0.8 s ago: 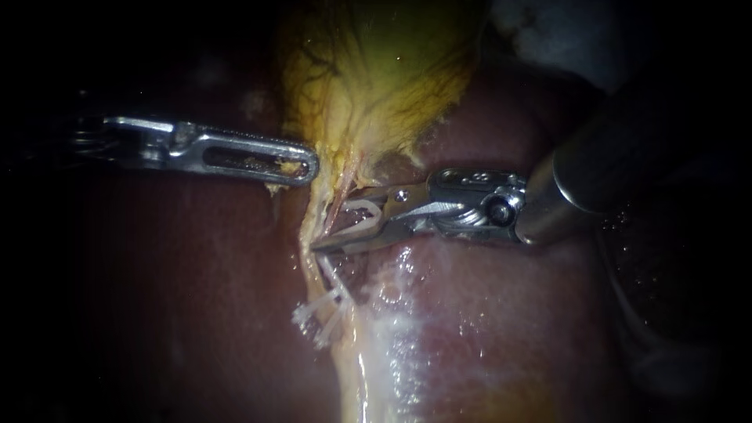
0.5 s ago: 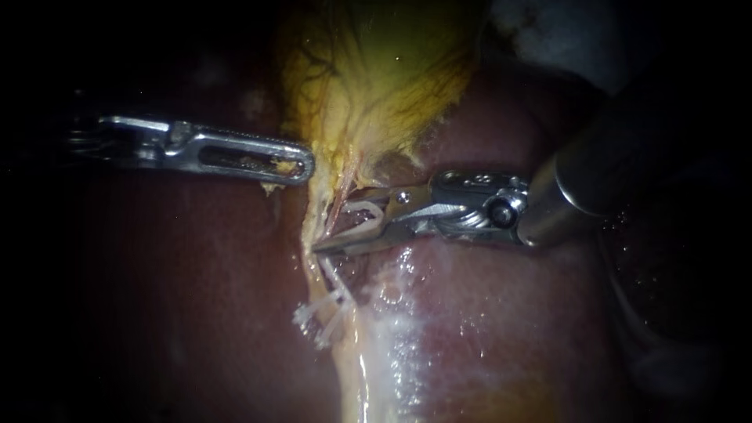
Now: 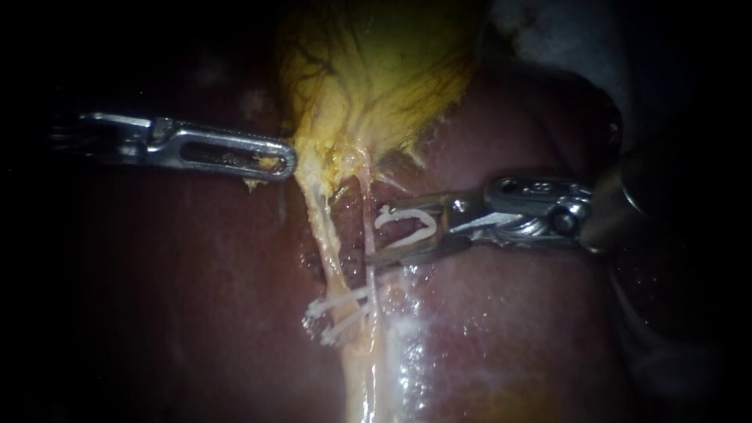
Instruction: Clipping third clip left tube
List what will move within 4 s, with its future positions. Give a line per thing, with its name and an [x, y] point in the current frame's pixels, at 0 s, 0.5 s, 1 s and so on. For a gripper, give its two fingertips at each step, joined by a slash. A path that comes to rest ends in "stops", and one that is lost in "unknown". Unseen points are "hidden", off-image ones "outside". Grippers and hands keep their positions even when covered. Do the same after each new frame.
white plastic surgical clip: [404, 229] [441, 233] [394, 248] [377, 255] [369, 256] [346, 265] [314, 257] [305, 239] [304, 233]
left gripper: [295, 157]/[293, 166] [286, 150]/[283, 159] stops
right gripper: [378, 209]/[367, 261] [408, 208]/[408, 274] [360, 226]/[362, 296] [344, 237]/[348, 297] [337, 238]/[337, 295] [313, 250]/[318, 304] [277, 243]/[288, 295] [268, 220]/[281, 267] [262, 235]/[264, 250]

